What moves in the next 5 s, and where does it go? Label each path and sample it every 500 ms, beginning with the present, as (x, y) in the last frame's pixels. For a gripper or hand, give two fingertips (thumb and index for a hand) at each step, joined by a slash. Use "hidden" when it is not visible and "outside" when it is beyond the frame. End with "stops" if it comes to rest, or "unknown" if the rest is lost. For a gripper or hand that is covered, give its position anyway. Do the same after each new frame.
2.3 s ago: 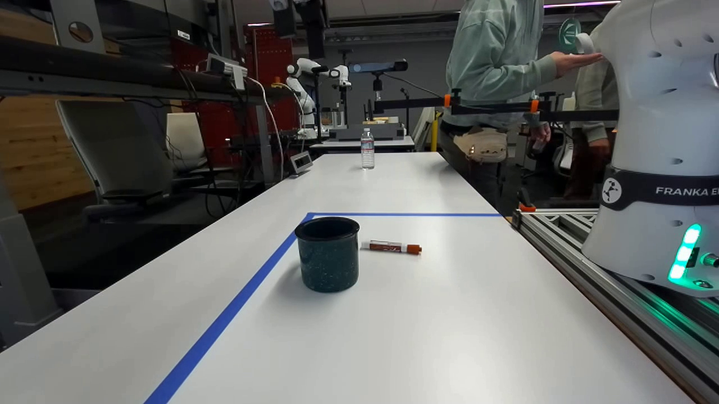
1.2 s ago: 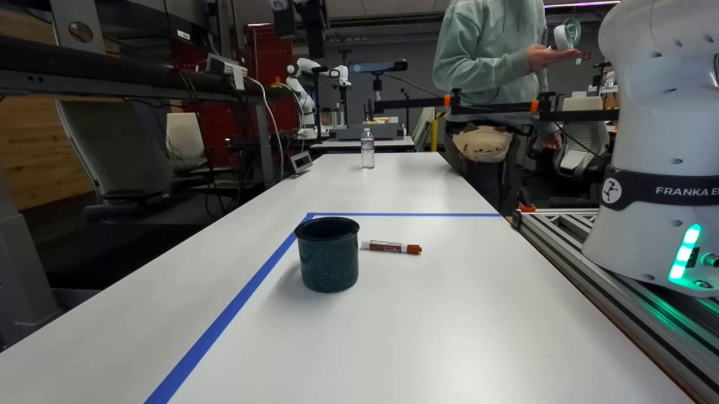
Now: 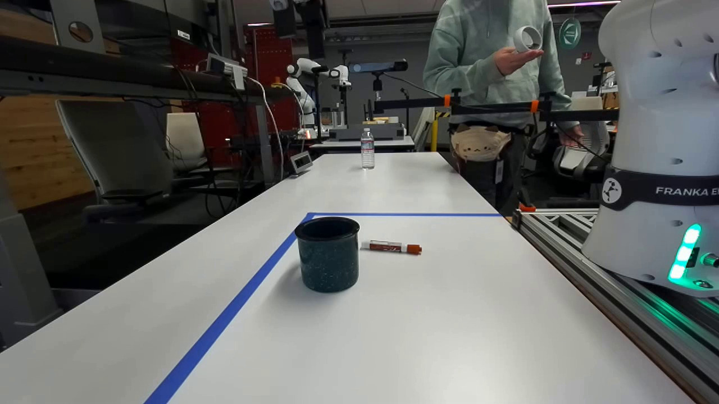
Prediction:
white VR controller: (525, 44) (527, 50) (529, 56) (529, 57) (528, 56) (526, 55) (536, 68) (546, 82) (550, 84) stops
hand (as seen in the image) on the left: (518, 49)/(543, 52) (521, 55)/(545, 56) (523, 60)/(547, 60) (523, 61)/(548, 61) (522, 61)/(548, 60) (520, 61)/(545, 58) (503, 94)/(519, 98) (485, 128)/(492, 137) (477, 126)/(479, 135) (470, 124)/(466, 134) (458, 123)/(455, 131)
hand (as seen in the image) on the right: (564, 139)/(575, 147) (553, 108)/(558, 117) (542, 77)/(542, 86) (539, 74)/(536, 82) (538, 74)/(533, 81) (536, 72)/(533, 80) (539, 68)/(535, 76) (543, 65)/(538, 73) (544, 69)/(541, 76) stops

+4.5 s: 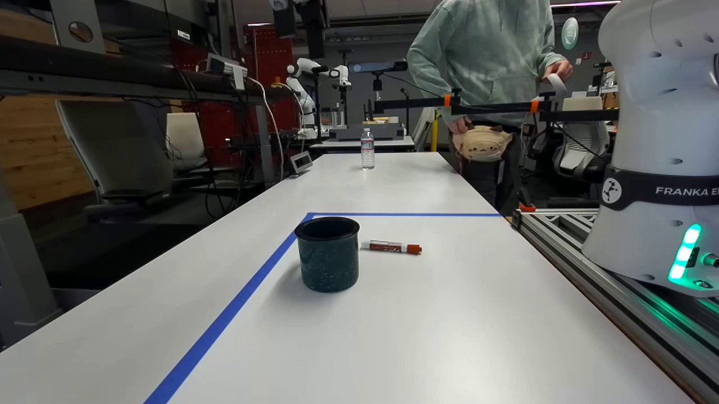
white VR controller: (555, 86) (554, 86) (547, 88) (520, 97) (498, 84) (507, 60) (537, 34) (526, 24) (500, 20) (474, 16) (478, 6)
hand (as seen in the image) on the left: (470, 123)/(465, 134) (456, 125)/(453, 133) (424, 143)/(419, 150) (494, 113)/(503, 123) (495, 90)/(511, 95) (505, 63)/(523, 66) (538, 36)/(557, 40) (527, 26)/(547, 29) (501, 23)/(520, 23) (474, 19)/(494, 17) (477, 7)/(493, 6)
hand (as seen in the image) on the right: (546, 73)/(545, 80) (546, 73)/(543, 80) (541, 74)/(539, 81) (520, 80)/(518, 89) (531, 114)/(532, 123) (541, 136)/(545, 146) (541, 141)/(547, 150) (541, 140)/(546, 150) (539, 137)/(544, 148) (538, 134)/(542, 145) (555, 73)/(563, 85)

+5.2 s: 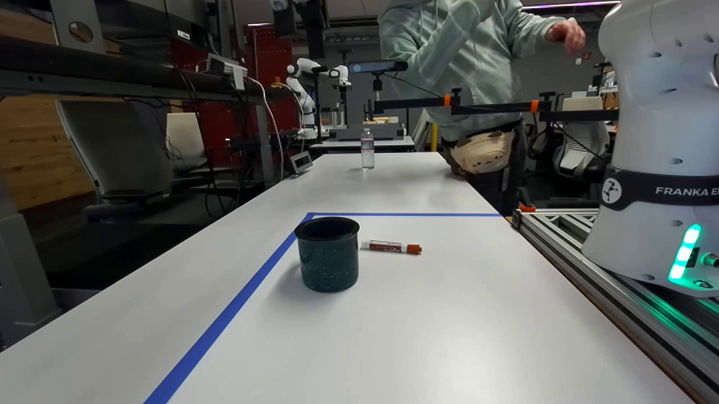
white VR controller: (483, 1) hidden hidden hidden (470, 0) (469, 0) (467, 1) stops
hand (as seen in the image) on the left: (482, 1)/(495, 1) outside outside (477, 0)/(491, 0) (473, 0)/(488, 0) (470, 1)/(487, 0) (470, 1)/(490, 0) (469, 4)/(489, 0) stops
hand (as seen in the image) on the right: (564, 43)/(574, 55) (560, 54)/(568, 68) (559, 61)/(565, 76) (559, 64)/(566, 79) (560, 65)/(567, 82) (561, 70)/(565, 88) stops
gripper: (317, 60)/(290, 41) (324, 66)/(298, 47) (336, 71)/(311, 52) (330, 77)/(302, 59) (321, 85)/(292, 70) (315, 92)/(285, 78) (314, 94)/(285, 80) (315, 99)/(287, 87) (316, 103)/(289, 91) (317, 106)/(291, 96) (317, 109)/(293, 99)

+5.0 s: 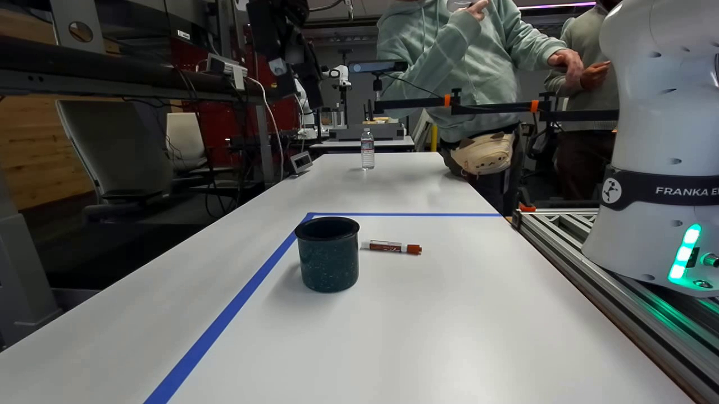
white VR controller: (464, 6) (463, 7) (464, 8) (466, 9) (469, 11) (472, 9) (474, 5) (477, 3) stops
hand (as seen in the image) on the left: (467, 8)/(489, 2) (466, 10)/(487, 4) (466, 12)/(487, 6) (468, 13)/(490, 8) (470, 14)/(492, 11) (473, 10)/(495, 8) (476, 5)/(498, 2) (479, 2)/(500, 0) stops
second person's hand: (601, 63)/(610, 65) (600, 63)/(609, 65) (594, 90)/(599, 95) (585, 135)/(583, 144) outside outside outside outside outside outside outside
gripper: (317, 109)/(293, 99) (318, 110)/(294, 100) (316, 114)/(291, 104) (315, 114)/(291, 106) (310, 115)/(286, 107) (306, 118)/(282, 113) (295, 116)/(271, 112) (291, 111)/(266, 106) (289, 111)/(264, 106) stops

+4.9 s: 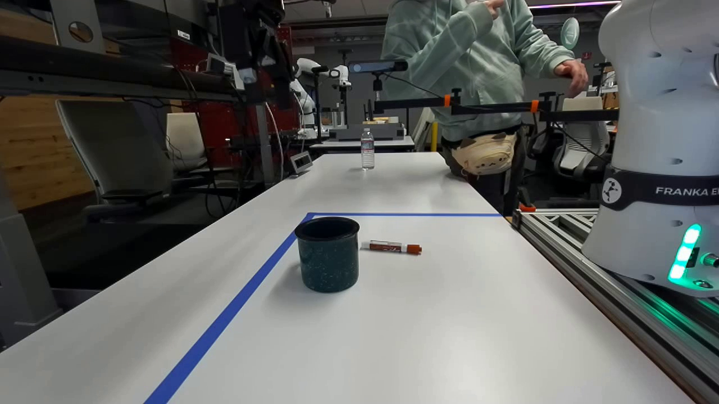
white VR controller: (482, 2) (481, 7) (480, 11) (478, 16) (477, 25) (476, 33) (486, 109) (484, 145) (477, 159) (479, 156) (485, 127)
hand (as seen in the image) on the left: (484, 2)/(503, 0) (481, 8)/(501, 7) (479, 13)/(499, 13) (476, 19)/(496, 20) (471, 29)/(495, 29) (465, 40)/(493, 39) (479, 108)/(507, 108) (478, 147)/(506, 151) (471, 165)/(499, 169) (472, 162)/(500, 166) (478, 128)/(505, 129)
hand (as seen in the image) on the right: (570, 79)/(570, 97) (570, 80)/(572, 98) (571, 81)/(574, 100) (572, 82)/(577, 102) (580, 84)/(581, 103) (587, 86)/(585, 103) (601, 86)/(603, 105) (547, 90)/(568, 106) (517, 131)/(557, 140) (539, 50)/(571, 58) outside

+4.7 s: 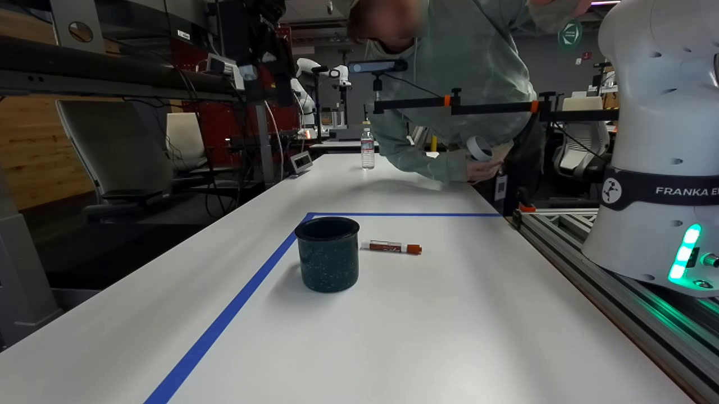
white VR controller: (481, 154) (488, 113) (495, 72) (513, 45) (540, 27) (554, 18) hidden hidden (534, 67) (510, 65) (488, 64)
hand (as seen in the image) on the left: (474, 159)/(501, 164) (481, 112)/(506, 112) (487, 64)/(511, 60) (506, 34)/(525, 28) (532, 15)/(544, 10) (546, 6)/(554, 0) outside outside (528, 64)/(532, 55) (503, 64)/(502, 56) (482, 65)/(472, 58)
hand (as seen in the image) on the right: (550, 6)/(577, 15) outside outside outside outside (565, 13)/(568, 0) outside outside outside (595, 45)/(601, 37) (591, 29)/(599, 13)

